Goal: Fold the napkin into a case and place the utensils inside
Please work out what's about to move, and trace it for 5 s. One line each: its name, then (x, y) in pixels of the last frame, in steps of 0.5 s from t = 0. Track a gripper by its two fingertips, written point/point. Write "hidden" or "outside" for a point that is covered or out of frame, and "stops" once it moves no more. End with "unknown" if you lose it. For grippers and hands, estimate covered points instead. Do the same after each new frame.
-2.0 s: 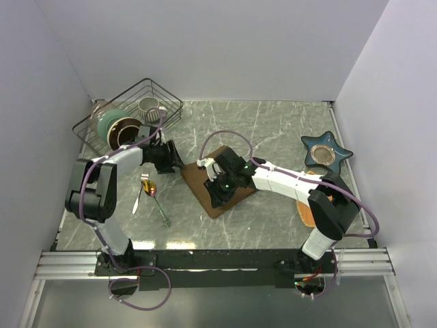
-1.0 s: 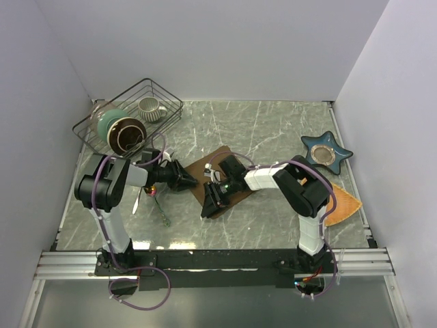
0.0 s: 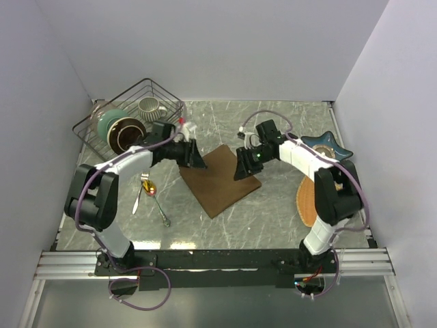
brown cloth napkin: (220, 181) (220, 181) (219, 180) (219, 181) (220, 189) (218, 197) stops
robot's left gripper: (203, 167)/(207, 167) (199, 195)/(203, 196) (198, 183)/(203, 189) (196, 181)/(202, 187) (194, 184)/(200, 190) (189, 165)/(197, 176) (183, 140)/(193, 148) (182, 163)/(190, 163) (185, 169)/(190, 168) (187, 169)/(190, 168) (189, 166)/(194, 165)
robot's right gripper: (234, 179)/(239, 178) (249, 198)/(253, 197) (239, 204)/(245, 203) (241, 179)/(246, 177) (238, 210)/(243, 208) (234, 201)/(244, 198) (237, 157)/(252, 148) (243, 171)/(254, 170) (240, 173)/(248, 173) (243, 173)/(245, 173) (242, 175)/(242, 175)

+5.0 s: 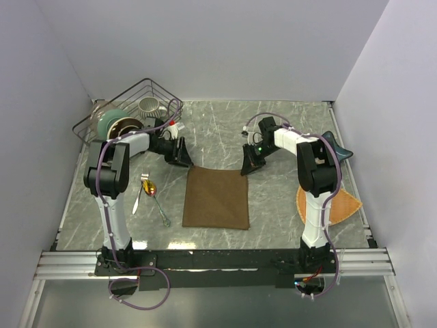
brown cloth napkin: (216, 198) (216, 198) (216, 198) (216, 199) (216, 205) (219, 211) (221, 206) stops
robot's left gripper: (189, 166)/(194, 165) (190, 170)/(193, 169) (191, 170)/(191, 170) (192, 170)/(192, 170) (191, 177)/(191, 177) (189, 186)/(189, 186) stops
robot's right gripper: (242, 174)/(242, 174) (241, 174)/(241, 174) (241, 173)/(241, 173) (239, 171)/(239, 171) (241, 180)/(241, 180) (241, 180)/(241, 180) (240, 175)/(248, 166) (226, 203)/(226, 197) (225, 202)/(226, 196) (230, 195)/(234, 190) (226, 209)/(231, 207)

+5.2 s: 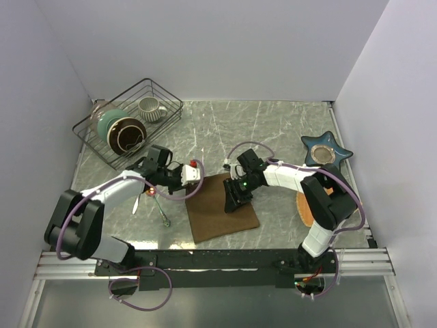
brown cloth napkin: (221, 207) (222, 212) (222, 212) (223, 211) (224, 214) (225, 217) (226, 220) stops
robot's left gripper: (192, 187)/(192, 187) (194, 203)/(194, 203) (192, 211)/(192, 211) (193, 209)/(193, 209) (195, 209)/(195, 209) (194, 222)/(194, 222) (196, 232)/(196, 232) (199, 235)/(199, 235) stops
robot's right gripper: (225, 211)/(231, 209) (225, 209)/(232, 208) (231, 198)/(235, 197) (242, 197)/(245, 198) (241, 208)/(243, 208) (241, 208)/(243, 208) (241, 208)/(243, 208) (248, 200)/(256, 201) (227, 165)/(238, 158) (215, 193)/(219, 185) (218, 205)/(221, 198)

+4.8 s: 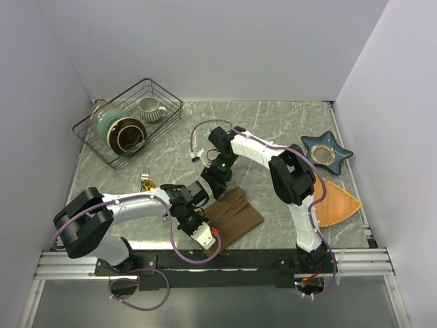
brown cloth napkin: (228, 221) (228, 221) (229, 210) (229, 194) stops
robot's left gripper: (199, 235)/(199, 235) (199, 235)/(199, 235) (194, 193)/(191, 211) (187, 171)/(192, 186) (200, 152)/(201, 159) (204, 162)/(204, 169) (206, 165)/(205, 171) (206, 162)/(205, 171) (208, 158)/(206, 165) (205, 168)/(205, 169) (202, 183)/(202, 183)
robot's right gripper: (216, 199)/(219, 191) (219, 206)/(221, 201) (226, 194)/(226, 194) (232, 167)/(232, 167) (234, 173)/(234, 173) stops

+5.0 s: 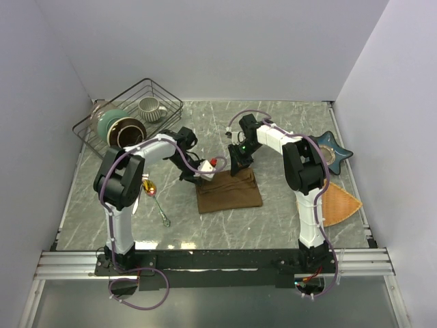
robot's left gripper: (201, 186)/(201, 186) (200, 190)/(200, 190) (200, 190)/(200, 190) (200, 190)/(200, 191) (200, 190)/(200, 191) (198, 184)/(194, 193) (195, 160)/(197, 162) (202, 168)/(202, 168) (204, 189)/(204, 189) (204, 194)/(205, 194) (204, 194)/(207, 194)
robot's right gripper: (232, 175)/(233, 175) (228, 173)/(236, 172) (226, 157)/(232, 157) (203, 163)/(204, 163) (204, 173)/(205, 174) (205, 176)/(205, 177) (205, 176)/(206, 176) (206, 176)/(206, 176) (204, 175)/(206, 176) (203, 176)/(204, 177) (203, 179)/(203, 179)

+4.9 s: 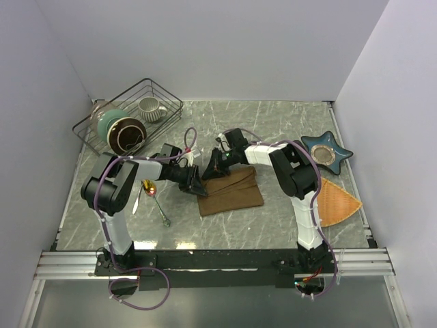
brown cloth napkin: (229, 192) (229, 192) (229, 192) (229, 193) (229, 193) (229, 193) (229, 193) (228, 194) (228, 194) (228, 195) (224, 200)
robot's left gripper: (205, 195)/(207, 194) (201, 173)/(202, 173) (204, 189)/(204, 189) (203, 192)/(203, 192) (202, 192)/(202, 192) (202, 192)/(202, 192) (202, 192)/(202, 192) (201, 188)/(203, 188) (201, 168)/(202, 167) (201, 188)/(201, 187) (199, 186)/(199, 186)
robot's right gripper: (202, 178)/(203, 178) (204, 181)/(204, 181) (204, 181)/(204, 181) (226, 164)/(228, 165) (236, 182)/(237, 183) (237, 180)/(239, 181) (231, 172)/(234, 174) (233, 178)/(236, 181) (234, 179)/(236, 181) (234, 179)/(236, 181) (236, 187)/(238, 189)

